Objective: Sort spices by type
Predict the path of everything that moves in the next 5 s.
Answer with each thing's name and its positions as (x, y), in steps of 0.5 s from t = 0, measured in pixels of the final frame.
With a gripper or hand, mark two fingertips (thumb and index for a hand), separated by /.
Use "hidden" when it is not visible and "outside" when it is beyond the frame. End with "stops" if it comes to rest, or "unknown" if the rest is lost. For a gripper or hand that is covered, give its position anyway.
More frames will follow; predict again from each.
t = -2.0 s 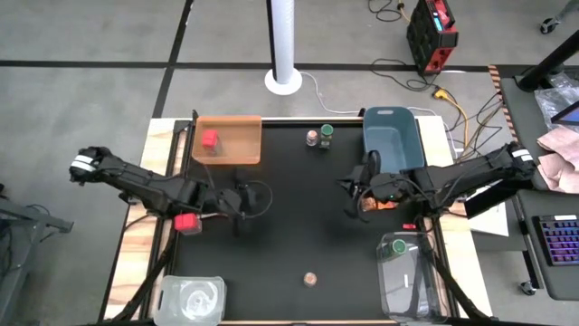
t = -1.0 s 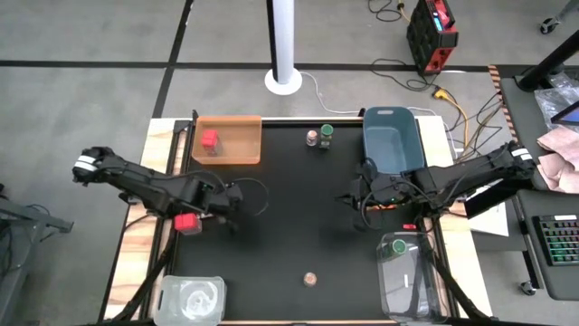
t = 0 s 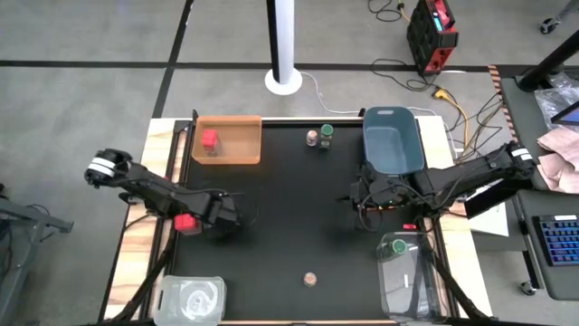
orange spice packet: hidden hidden hidden (271, 200) (280, 206) (286, 211) (287, 206) (294, 205) (306, 206) (317, 206) (316, 206)
left gripper: (223, 218)/(218, 232) (222, 223)/(220, 228) (237, 214)/(236, 217) (260, 200)/(260, 204) (270, 202)/(270, 206) (275, 206)/(275, 210) (276, 203)/(276, 206) (280, 201)/(279, 209) (285, 196)/(283, 208) (290, 191)/(287, 208) (298, 194)/(296, 213)
right gripper: (335, 198)/(337, 201) (335, 198)/(337, 201) (332, 198)/(333, 201) (324, 197)/(325, 201) (307, 197)/(310, 211) (294, 197)/(297, 218) (291, 198)/(295, 219) (301, 204)/(302, 207) (318, 203)/(318, 207) (333, 203)/(333, 206) (332, 203)/(332, 206)

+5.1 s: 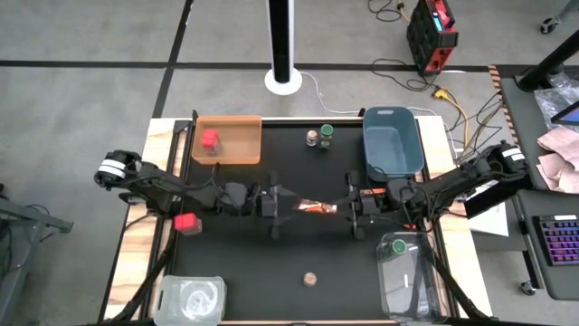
orange spice packet: (316, 206) (317, 206) (318, 206) (318, 205) (318, 205) (319, 205) (308, 215) (273, 252) (233, 296) hidden hidden
left gripper: (299, 195)/(298, 215) (298, 204)/(298, 207) (298, 202)/(298, 205) (299, 197)/(295, 210) (303, 194)/(301, 209) (306, 199)/(306, 204) (295, 211)/(294, 214) (262, 248)/(261, 251) (225, 291)/(223, 295) (207, 295)/(204, 298) (195, 289)/(192, 292)
right gripper: (332, 203)/(332, 206) (333, 203)/(333, 206) (332, 201)/(336, 208) (334, 201)/(337, 208) (336, 200)/(338, 208) (334, 199)/(338, 208) (327, 198)/(333, 215) (326, 203)/(333, 220) (327, 208)/(334, 225) stops

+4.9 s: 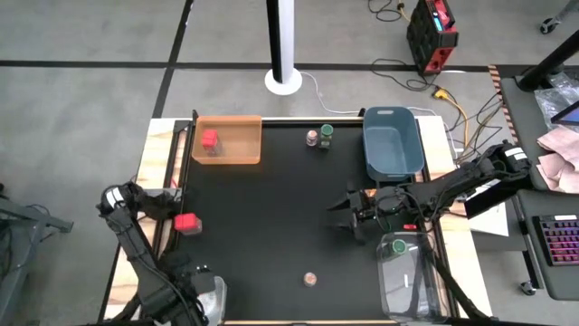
left gripper: (195, 289)/(193, 292) (189, 289)/(186, 292) (191, 286)/(184, 295) (192, 283)/(182, 298) (197, 279)/(186, 297) (203, 275)/(190, 296) (223, 259)/(210, 282) (241, 229)/(232, 254) (247, 201)/(245, 227) (252, 181)/(254, 206) (237, 166)/(246, 183)
right gripper: (326, 209)/(334, 226) (326, 209)/(334, 226) (326, 209)/(334, 226) (326, 208)/(334, 226) (326, 208)/(334, 225) (326, 207)/(334, 224) (325, 199)/(332, 216) (325, 175)/(328, 191) (326, 144)/(324, 159) (322, 133)/(319, 148) (310, 132)/(308, 148)

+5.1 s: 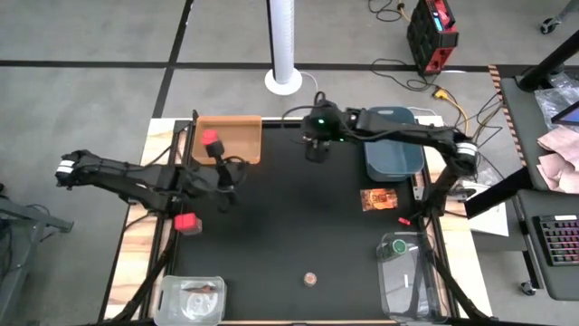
left gripper: (233, 164)/(244, 180) (222, 148)/(237, 157) stops
right gripper: (308, 132)/(307, 149) (307, 132)/(318, 143) (304, 136)/(319, 142) (304, 137)/(319, 143) (304, 138)/(319, 144) (304, 139)/(320, 144) (305, 140)/(320, 144) (305, 140)/(320, 145) (305, 143)/(321, 147) (306, 146)/(321, 150) (306, 148)/(321, 152)
human hand: outside (349, 324)/(354, 310) (346, 324)/(350, 303) (345, 324)/(348, 304) (344, 323)/(346, 304) (344, 323)/(344, 304) (343, 322)/(342, 303) (343, 322)/(341, 303) (344, 323)/(344, 308) (346, 324)/(348, 315) (347, 324)/(351, 320)

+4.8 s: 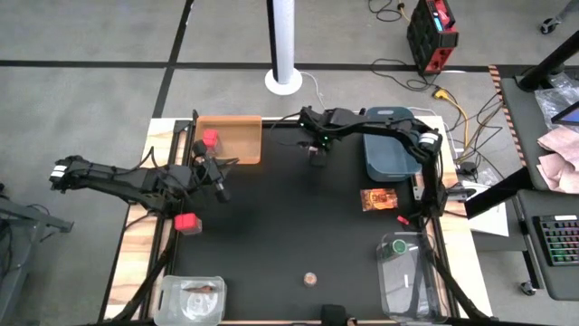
right gripper: (306, 148)/(321, 151) (306, 149)/(320, 152) (307, 150)/(318, 154) (307, 153)/(318, 156) (314, 152)/(324, 156) (331, 147)/(341, 151) (348, 141)/(358, 146) (360, 138)/(370, 143) (367, 134)/(377, 139) stops

